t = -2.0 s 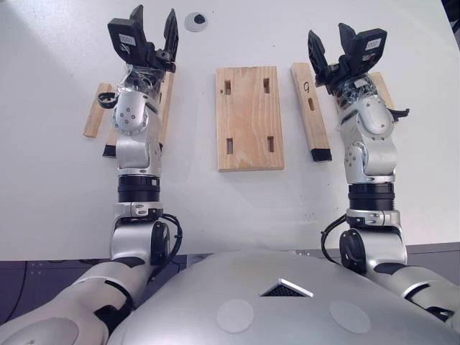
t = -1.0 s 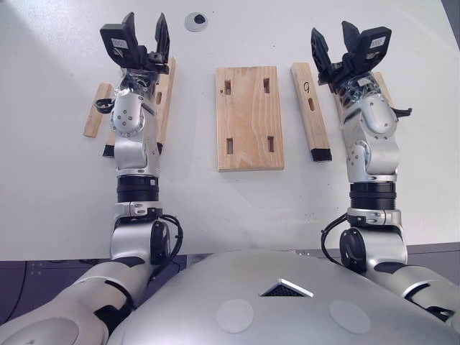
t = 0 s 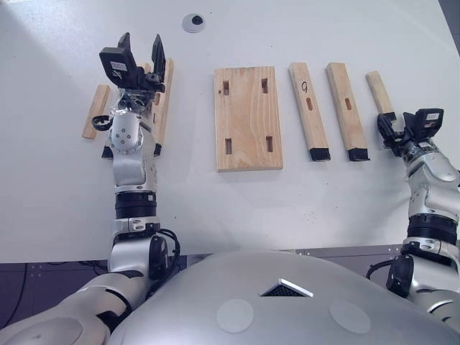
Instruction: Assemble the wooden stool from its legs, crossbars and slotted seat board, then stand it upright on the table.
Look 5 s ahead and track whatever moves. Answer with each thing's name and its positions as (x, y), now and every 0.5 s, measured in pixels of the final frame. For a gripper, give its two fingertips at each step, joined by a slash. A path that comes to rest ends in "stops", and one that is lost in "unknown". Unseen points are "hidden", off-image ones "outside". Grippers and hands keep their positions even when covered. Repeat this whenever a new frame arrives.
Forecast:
short wooden crossbar with black tip: (382, 96) (382, 96) (306, 50) (232, 18) (193, 26) (153, 34) (123, 71) (130, 75) (132, 78) (147, 81) (159, 80)
wooden leg marked with a line: (160, 106) (160, 106) (160, 106) (160, 106) (160, 106) (160, 106) (160, 106) (160, 106) (155, 106) (163, 107) (175, 107)
left gripper: (128, 32)/(158, 34) (137, 37)/(165, 36) (178, 16)/(202, 16) (196, 3)/(216, 2) (168, 11)/(184, 6) (139, 19)/(152, 11) (110, 59)/(121, 54) (117, 64)/(127, 60) (121, 68)/(132, 64) (138, 73)/(148, 69) (154, 79)/(167, 78)
right gripper: (379, 114)/(404, 112) (380, 112)/(396, 110) (307, 70)/(322, 60) (251, 46)/(269, 28) (251, 64)/(271, 42) (251, 81)/(273, 55) (262, 84)/(285, 63) (264, 94)/(285, 73) (260, 99)/(280, 77) (258, 101)/(277, 79) (258, 102)/(276, 80)

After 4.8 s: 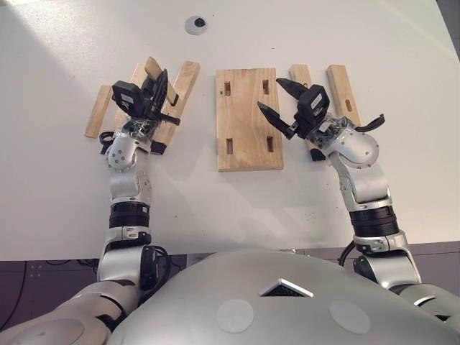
short wooden crossbar with black tip: (162, 80) (156, 79) (160, 79) hidden hidden hidden hidden (250, 40) (252, 69) (275, 88) (267, 97)
wooden leg marked with a line: (175, 107) (175, 107) (176, 107) (192, 90) (217, 60) (242, 31) (270, 35) (294, 56) (301, 67) (328, 93) (326, 93)
left gripper: (154, 73)/(165, 69) (153, 88)/(169, 93) (153, 116)/(173, 121) (167, 116)/(188, 121) (190, 96)/(209, 102) (214, 77)/(231, 83) (207, 99)/(219, 105) (199, 118)/(209, 127) (200, 119)/(211, 129) (199, 120)/(212, 132) (201, 126)/(216, 138)
right gripper: (257, 102)/(276, 79) (258, 103)/(277, 80) (260, 104)/(279, 82) (260, 82)/(271, 65) (259, 45)/(257, 35) (258, 7)/(244, 6) (277, 4)/(275, 3) (288, 42)/(304, 35) (286, 78)/(297, 62) (308, 113)/(313, 91) (303, 117)/(317, 92)

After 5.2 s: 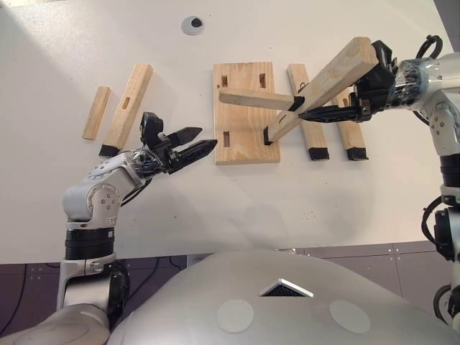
short wooden crossbar with black tip: (260, 99) (256, 102) (252, 106) stops
wooden leg marked with a line: (322, 90) (317, 91) (312, 92) stops
wooden leg marked 9: (310, 111) (310, 111) (310, 111) (310, 111) (317, 93) hidden (352, 10) (348, 14) (231, 4) (168, 55) (177, 78)
left gripper: (202, 129)/(217, 141) (199, 126)/(216, 136) (197, 123)/(214, 132) (170, 96)/(193, 98) (169, 90)/(191, 91) outside outside outside outside (172, 59)/(190, 72) (177, 80)/(194, 94)
right gripper: (298, 116)/(316, 90) (303, 112)/(321, 87) (309, 109)/(326, 84) (302, 128)/(326, 116) (312, 115)/(333, 108) outside (349, 0)/(363, 0) (340, 0)/(356, 0) outside outside outside

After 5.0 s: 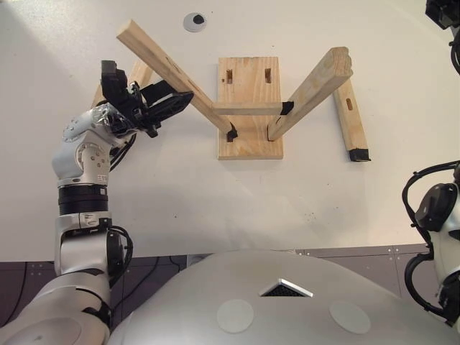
short wooden crossbar with black tip: (252, 109) (252, 109) (252, 109) (253, 108) (256, 104) (258, 101) (259, 102) (261, 102) (261, 103) (259, 104) (261, 110)
wooden leg marked 9: (177, 78) (171, 87) (172, 89) (177, 88) (190, 83) (197, 79) (202, 80) (207, 82) (211, 83) (208, 87) (209, 97)
left gripper: (177, 80)/(194, 94) (172, 92)/(189, 107) (172, 94)/(190, 112) (175, 91)/(195, 114) (185, 80)/(207, 110) (195, 78)/(211, 105) (200, 79)/(215, 107) (205, 81)/(220, 109) (208, 83)/(222, 111) (203, 102)/(216, 127) (194, 160)/(198, 183)
right gripper: outside (388, 0)/(410, 0) (375, 0)/(395, 0) (361, 0)/(379, 0) (357, 0)/(374, 0) (355, 1)/(373, 0) (352, 9)/(369, 0) (349, 16)/(365, 0) (345, 23)/(359, 2) (345, 30)/(360, 10) (369, 39)/(386, 25)

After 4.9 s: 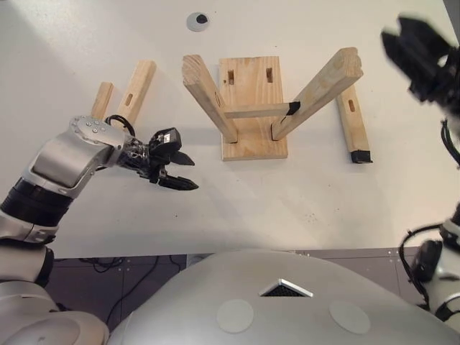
slotted wooden seat board: (253, 109) (252, 107) (252, 105) (246, 113) (231, 133) (222, 146) (230, 137) (238, 126) stops
short wooden crossbar with black tip: (261, 111) (262, 107) (263, 104) (265, 105) (269, 113) (271, 117) (256, 79) (232, 43) (224, 42) stops
wooden leg marked with a line: (318, 93) (318, 89) (318, 84) (312, 79) (297, 71) (283, 65) (240, 49) (192, 39) (184, 40) stops
wooden leg marked 9: (208, 98) (211, 96) (213, 94) (226, 105) (255, 137) (275, 153) (282, 93) (271, 33) (262, 30) stops
left gripper: (195, 164)/(198, 187) (190, 144)/(198, 166) (186, 124)/(197, 144) (180, 100)/(195, 120) (173, 70)/(193, 92) (172, 60)/(193, 85) (187, 95)/(201, 122) (186, 113)/(199, 139) (110, 110)/(133, 124) (72, 116)/(96, 122) (84, 125)/(101, 130)
right gripper: (382, 32)/(399, 17) (320, 70)/(336, 55) (259, 108)/(273, 93) (235, 144)/(246, 128) (268, 177)/(273, 157) (272, 197)/(274, 178) (259, 161)/(267, 148) (271, 119)/(283, 110) (287, 108)/(301, 99) (297, 103)/(312, 96) (294, 105)/(309, 97)

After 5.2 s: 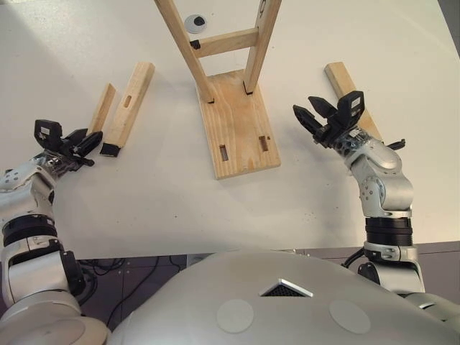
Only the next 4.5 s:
short plain wooden crossbar: (101, 111) (31, 3) (249, 16) (272, 39) (314, 55) (385, 77) stops
left gripper: (89, 129)/(103, 133) (27, 7)/(42, 3) (216, 37)/(241, 49) (227, 71)/(249, 84) (221, 78)/(240, 93) (211, 86)/(225, 103) (208, 83)/(223, 100) (205, 80)/(220, 96) (203, 80)/(218, 95) (202, 80)/(217, 95)
right gripper: (293, 106)/(308, 97) (341, 52)/(358, 50) (285, 6)/(295, 3) (285, 0)/(299, 0) (328, 21)/(341, 20) (388, 57)/(399, 55) (385, 62)/(395, 59) (381, 67)/(390, 63) (372, 98)/(387, 92) (365, 130)/(385, 120)

